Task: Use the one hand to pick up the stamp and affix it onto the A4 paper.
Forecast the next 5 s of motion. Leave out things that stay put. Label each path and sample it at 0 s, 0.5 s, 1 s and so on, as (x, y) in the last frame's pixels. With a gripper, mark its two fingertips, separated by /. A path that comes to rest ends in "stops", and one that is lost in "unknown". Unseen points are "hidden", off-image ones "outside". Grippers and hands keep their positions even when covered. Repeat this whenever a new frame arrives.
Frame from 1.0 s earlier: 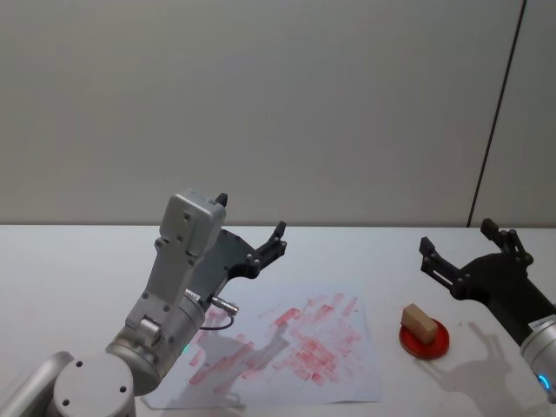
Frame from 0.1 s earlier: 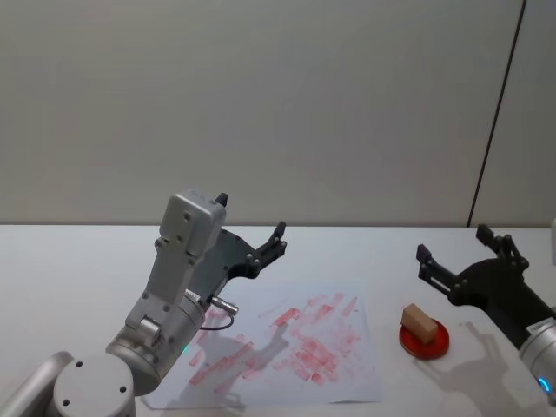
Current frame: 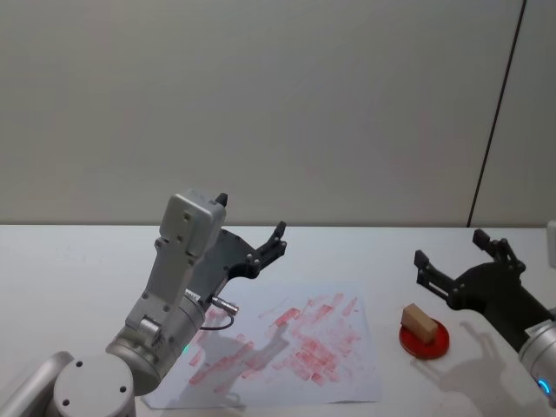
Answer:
wooden block stamp: (420, 323) (420, 323) (420, 323) (420, 323) (418, 323) (398, 315) (368, 301) (347, 311) (343, 321) (342, 324) (351, 308)
robot's right gripper: (421, 258)/(475, 237) (412, 293)/(459, 268) (407, 316)/(450, 290) (403, 329)/(437, 305) (409, 328)/(424, 317) (402, 310)/(411, 303) (365, 301)/(374, 294) (343, 311)/(351, 303) (339, 321)/(347, 313) (339, 327)/(346, 319) (342, 308)/(350, 301)

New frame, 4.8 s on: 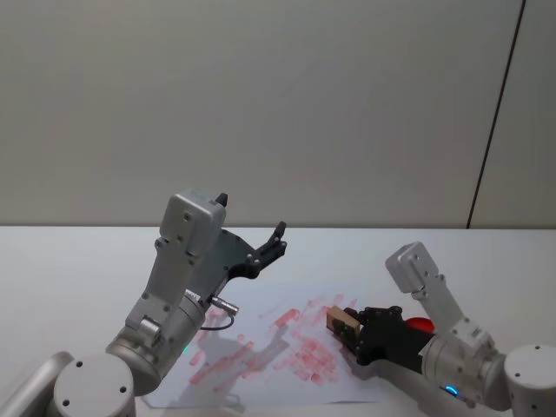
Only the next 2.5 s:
wooden block stamp: (343, 323) (362, 284) (393, 293) (414, 307) (420, 322) (421, 322)
robot's right gripper: (339, 325)/(347, 317) (359, 283)/(368, 276) (393, 284)/(402, 277) (414, 306)/(424, 300) (415, 322)/(435, 308) (401, 306)/(441, 281)

